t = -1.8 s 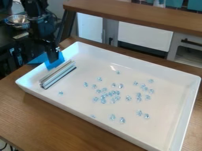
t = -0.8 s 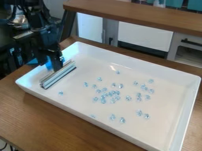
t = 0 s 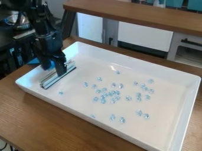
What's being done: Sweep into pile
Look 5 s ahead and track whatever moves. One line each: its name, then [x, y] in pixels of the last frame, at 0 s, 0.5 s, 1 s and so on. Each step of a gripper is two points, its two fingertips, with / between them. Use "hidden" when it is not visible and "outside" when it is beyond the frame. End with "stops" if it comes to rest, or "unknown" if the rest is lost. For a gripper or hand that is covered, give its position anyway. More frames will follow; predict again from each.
silver metal bar: [58, 74] [61, 78] [65, 81] [72, 86] [89, 95] [105, 102] [121, 111] [139, 121] [134, 95] [102, 58] [73, 48]
blue crystal beads: [119, 96] [119, 96] [119, 96] [120, 96] [122, 97] [125, 100] [135, 107] [146, 114] [149, 116] stops
black robot gripper: [46, 69]/[62, 75] [50, 75]/[63, 81] [54, 81]/[64, 86] [62, 87]/[70, 92] [78, 97]/[86, 102] [93, 105]/[102, 111] [110, 114]/[120, 121] [128, 124]/[139, 131] [123, 98]/[134, 103] [91, 60]/[101, 63] [64, 50]/[73, 53]

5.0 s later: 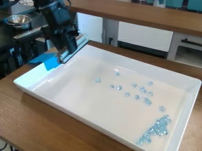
silver metal bar: [73, 48] [72, 64] [78, 73] [89, 77] [100, 78] [110, 81] [123, 85] [137, 92] [155, 109] [159, 103] [134, 66]
blue crystal beads: [149, 116] [149, 116] [150, 115] [151, 113] [153, 111] [153, 111] [155, 112] [157, 113] [167, 119] [166, 126] [166, 126]
black robot gripper: [64, 50]/[73, 53] [64, 65]/[73, 68] [70, 74]/[79, 77] [81, 78]/[91, 81] [93, 79]/[103, 82] [103, 82]/[113, 85] [115, 86]/[124, 90] [128, 92]/[137, 98] [145, 110]/[155, 118] [146, 103]/[156, 111] [122, 66]/[132, 72]

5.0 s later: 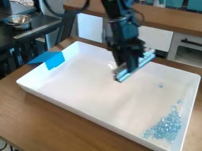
silver metal bar: [134, 66] [129, 80] [129, 90] [138, 88] [144, 87] [146, 92] [151, 102] [157, 113] [149, 98] [124, 78] [98, 79]
blue crystal beads: [166, 126] [166, 126] [166, 126] [167, 125] [168, 125] [164, 129] [163, 132] [161, 134] [158, 137] stops
white tray: [114, 93] [114, 93] [114, 93] [115, 93] [115, 92] [113, 95] [112, 96] [112, 97] [111, 98] stops
black robot gripper: [122, 66]/[132, 72] [119, 81]/[128, 86] [121, 91]/[130, 96] [129, 88]/[138, 93] [134, 86]/[142, 92] [135, 90]/[142, 97] [140, 99]/[147, 107] [144, 111]/[152, 120] [136, 97]/[143, 104] [111, 77]/[119, 82] [85, 75]/[94, 81]

